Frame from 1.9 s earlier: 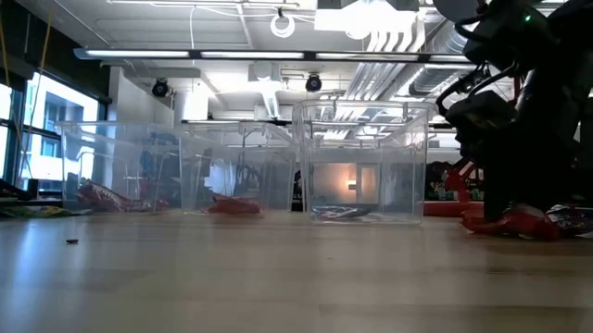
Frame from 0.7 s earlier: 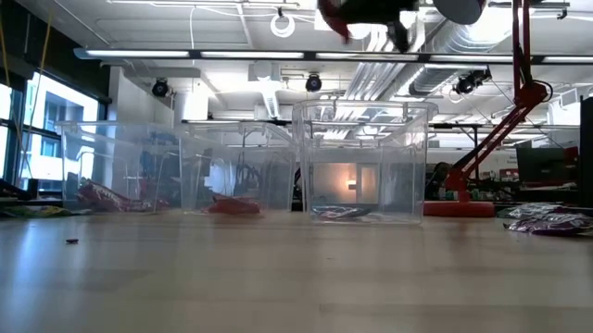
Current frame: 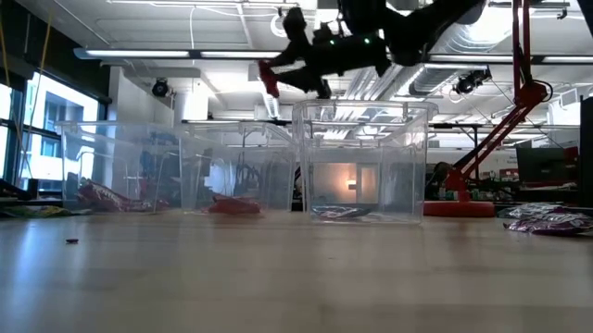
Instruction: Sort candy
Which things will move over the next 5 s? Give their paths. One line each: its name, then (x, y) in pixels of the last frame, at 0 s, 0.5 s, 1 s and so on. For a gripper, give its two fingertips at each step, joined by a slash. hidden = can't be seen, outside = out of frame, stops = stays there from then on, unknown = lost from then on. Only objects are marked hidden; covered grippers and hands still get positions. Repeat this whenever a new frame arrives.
red candy packet: (269, 79) (251, 157) (241, 203) stops
purple candy packet: (550, 224) (550, 224) (550, 224) (550, 224) (549, 225) (489, 140) (429, 55) (393, 5) hidden hidden hidden
robot's right gripper: (267, 66)/(272, 76) (263, 54)/(276, 72) (366, 27)/(372, 43) (511, 66)/(519, 74) (553, 217)/(579, 211) (541, 232)/(551, 230) (520, 110)/(520, 110) outside outside outside outside

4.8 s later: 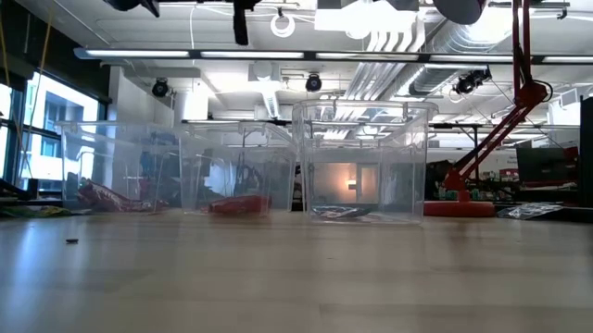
clear plastic bin: (121, 167) (121, 167) (121, 167) (121, 167) (121, 167) (121, 167) (121, 167) (121, 167) (128, 164) (134, 161) (142, 160)
red candy packet: (232, 206) (232, 206) (232, 206) (232, 206) (232, 206) (232, 206) (232, 206) (232, 206) (233, 201) (236, 197) (242, 201)
robot's left gripper: outside (209, 54)/(209, 54) (131, 124)/(136, 125) (151, 88)/(165, 84) (79, 114)/(93, 107) (56, 163)/(79, 167) (53, 185)/(78, 188) (60, 178)/(80, 185) (42, 188)/(47, 196) (59, 185)/(62, 192) (59, 189)/(59, 196)
robot's right gripper: outside outside outside outside outside outside outside/(354, 1) outside/(355, 7) (348, 12)/(360, 28) stops

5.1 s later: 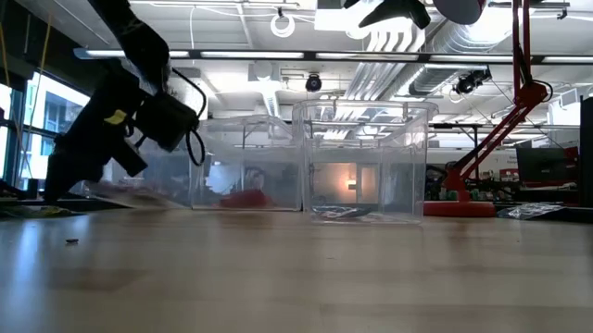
teal and yellow candy packet: (43, 212) (43, 212) (49, 212) (97, 173) (248, 42) (321, 131) (334, 186) (341, 210) stops
shiny teal candy packet: (531, 211) (531, 211) (531, 211) (531, 211) (531, 211) (531, 211) (531, 211) (531, 211) (531, 211) (528, 209) (516, 201)
clear plastic bin: (144, 160) (145, 161) (140, 163) (131, 167) stops
robot's left gripper: (54, 192)/(51, 200) (48, 210)/(40, 218) (32, 218)/(31, 219) (82, 165)/(82, 165) (219, 22)/(219, 22) (320, 67)/(320, 67) (330, 50)/(336, 37) (259, 15)/outside stops
robot's right gripper: (347, 10)/(359, 27) (346, 9)/(359, 26) (346, 8)/(358, 26) (346, 8)/(358, 26) outside/(354, 16) outside outside (465, 54)/(477, 61) (523, 169)/(548, 164) (516, 201)/(541, 196) (512, 224)/(531, 216)

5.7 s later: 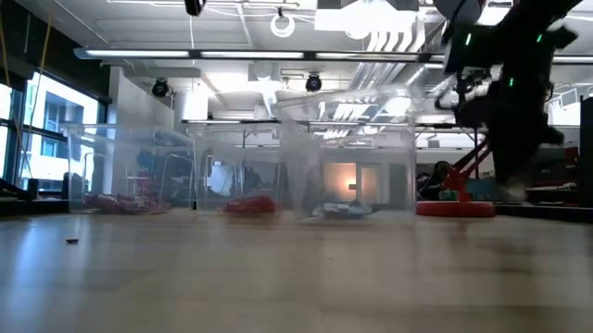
shiny teal candy packet: (498, 190) (407, 78) (383, 171) (380, 209) (380, 212) (375, 211) (370, 211) stops
clear plastic bin: (349, 155) (358, 158) (359, 158) (359, 158) (359, 158) (356, 162) (353, 166) stops
robot's left gripper: outside outside (227, 2)/outside (203, 24)/(204, 4) (218, 34)/(219, 13) (215, 39)/(216, 19) (214, 13)/outside (184, 57)/(180, 35) (176, 84)/(172, 62) stops
robot's right gripper: (504, 186)/(504, 186) (403, 55)/(403, 55) (368, 79)/(375, 88) outside/(365, 23) (369, 91)/(369, 92) (357, 124)/(357, 124) (352, 120)/(352, 120) (354, 60)/(354, 60) (376, 41)/(376, 41) (392, 65)/(392, 65) (430, 101)/(430, 101)

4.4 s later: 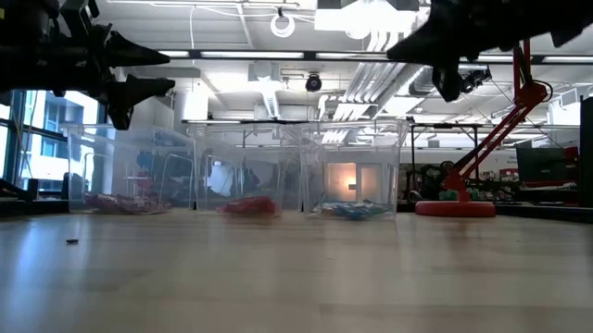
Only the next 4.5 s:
robot's left gripper: (176, 83)/(172, 62) (176, 83)/(172, 62) (176, 83)/(172, 62) (167, 74)/(161, 52) (158, 67)/(151, 45) (157, 92)/(152, 71) stops
robot's right gripper: (386, 56)/(386, 56) (421, 89)/(421, 89) (442, 116)/(442, 116) (452, 151)/(452, 151) (462, 124)/(462, 124) (467, 76)/(467, 76) (466, 86)/(466, 86) stops

